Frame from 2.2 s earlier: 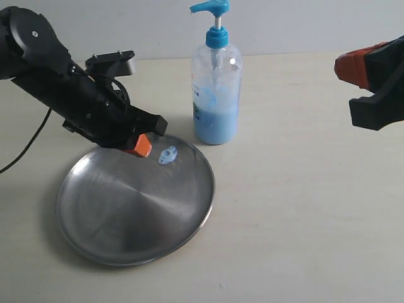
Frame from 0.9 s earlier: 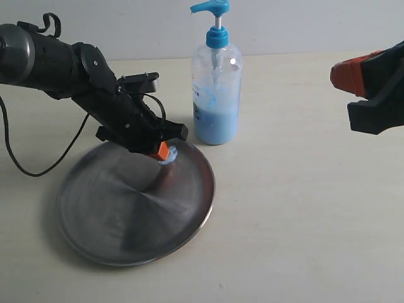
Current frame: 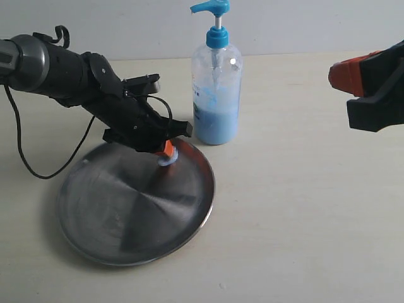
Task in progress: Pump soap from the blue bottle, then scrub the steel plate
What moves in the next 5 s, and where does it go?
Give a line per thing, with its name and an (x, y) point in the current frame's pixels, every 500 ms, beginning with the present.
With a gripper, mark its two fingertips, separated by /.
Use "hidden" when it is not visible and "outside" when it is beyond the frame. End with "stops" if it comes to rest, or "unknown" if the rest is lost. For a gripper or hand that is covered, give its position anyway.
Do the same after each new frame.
robot's left gripper: (175, 152)/(176, 152) (178, 148)/(179, 148) (169, 150)/(170, 150) (166, 160)/(166, 160) (174, 158)/(175, 158) (183, 155)/(184, 155) (169, 153)/(170, 153) (168, 160)/(168, 161) (187, 158)/(187, 158) (164, 151)/(164, 151) (155, 161)/(155, 161)

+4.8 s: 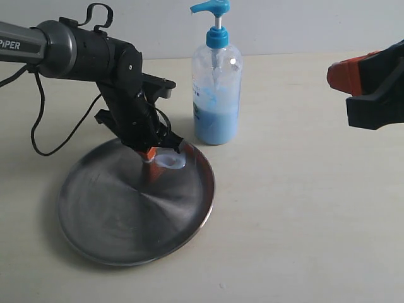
robot's left gripper: (154, 158)/(155, 158) (171, 165)/(171, 166) (191, 160)/(191, 160) (172, 148)/(172, 149) (155, 149)/(156, 149) (153, 159)/(154, 159) (185, 165)/(185, 165) (192, 161)/(192, 162) (162, 150)/(162, 150) (145, 155)/(145, 155) (180, 166)/(180, 166)

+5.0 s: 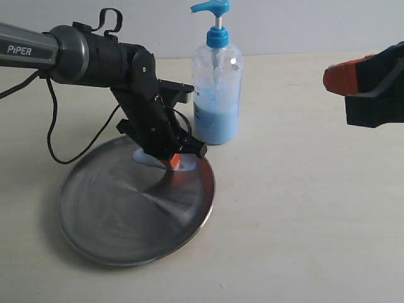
robot's left gripper: (180, 166)/(180, 166) (189, 161)/(189, 161) (162, 154)/(163, 154) (157, 156)/(157, 156) (174, 162)/(174, 162) (162, 156)/(163, 156) (141, 101)/(142, 102) (50, 95)/(50, 96) outside outside outside
robot's right gripper: (327, 79)/(327, 79) (327, 79)/(327, 79) (327, 79)/(327, 79) (327, 79)/(327, 79) (326, 80)/(327, 80) (326, 80)/(327, 80) (334, 81)/(335, 81) (336, 86)/(336, 86) stops

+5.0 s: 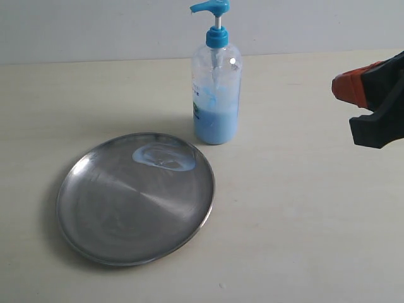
robot's right gripper: (336, 87)/(336, 87) (336, 87)/(336, 87) (336, 88)/(336, 87) (336, 88)/(336, 87) (336, 88)/(336, 87) (336, 88)/(336, 87) (336, 88)/(336, 87) (336, 88)/(336, 87) (377, 90)/(377, 90) outside outside

